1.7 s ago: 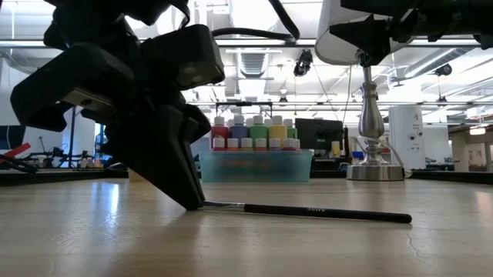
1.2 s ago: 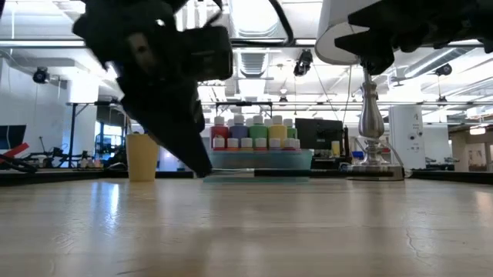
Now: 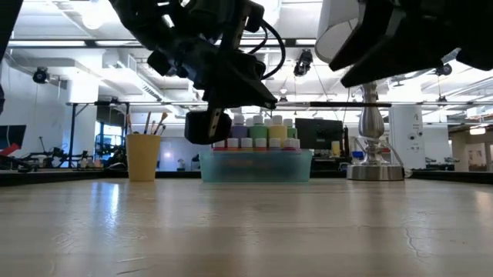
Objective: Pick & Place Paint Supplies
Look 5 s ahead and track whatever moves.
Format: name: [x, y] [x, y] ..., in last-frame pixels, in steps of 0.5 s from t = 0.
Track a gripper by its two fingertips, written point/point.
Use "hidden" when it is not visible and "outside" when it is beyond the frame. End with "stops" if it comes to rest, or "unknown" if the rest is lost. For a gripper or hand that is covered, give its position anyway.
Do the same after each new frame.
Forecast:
black-handled paintbrush: [330, 104] [334, 96] [337, 92] [338, 92] [368, 101] [392, 103] [386, 27] [368, 8] hidden hidden hidden
robot's left gripper: [268, 101]/[268, 100] [276, 91]/[276, 91] [275, 87]/[275, 87] [275, 85]/[275, 85] [255, 95]/[260, 61] [232, 141]/[237, 132] [273, 53]/[277, 45] [284, 16]/[290, 4] outside stops
robot's right gripper: [343, 82]/[332, 68] [341, 105]/[333, 87] [346, 108]/[341, 98] [346, 105]/[346, 104] [358, 111]/[358, 111] [401, 119]/[401, 119] [378, 54]/[378, 55] [355, 14]/[354, 15] outside outside outside

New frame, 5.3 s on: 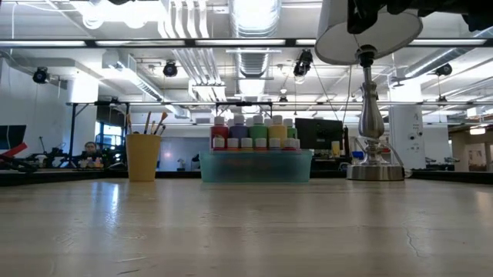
black-handled paintbrush: hidden hidden hidden hidden hidden hidden hidden [162, 47] [146, 82] [141, 109] [142, 129]
robot's left gripper: outside outside outside outside outside outside outside [167, 27]/[168, 27] [151, 62]/[151, 62] [146, 84]/[147, 84] [147, 109]/[148, 109]
robot's right gripper: outside outside outside outside outside outside [329, 5]/[317, 34] [324, 9]/[313, 42] [324, 11]/[313, 44] [323, 17]/[313, 48] [320, 21]/[312, 51]

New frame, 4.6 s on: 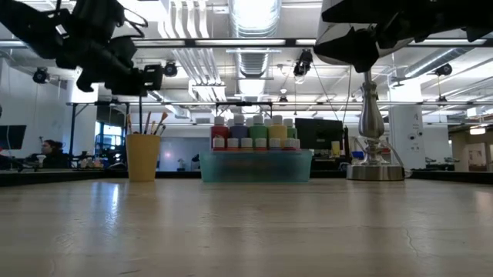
black-handled paintbrush: [140, 114] [143, 132] [144, 144] stops
robot's left gripper: [145, 91]/[146, 91] [147, 113]/[148, 113] [148, 117]/[157, 117] [189, 68]/[196, 62] [186, 17]/[186, 15] [130, 46]/[130, 46] [111, 68]/[111, 68] [110, 87]/[108, 86] stops
robot's right gripper: [321, 19]/[313, 50] [320, 21]/[313, 52] [321, 25]/[313, 55] [320, 20]/[311, 48] [322, 2]/[312, 28] [351, 72]/[351, 73] [386, 61]/[386, 61] [375, 96]/[375, 96] [375, 102]/[375, 102] stops

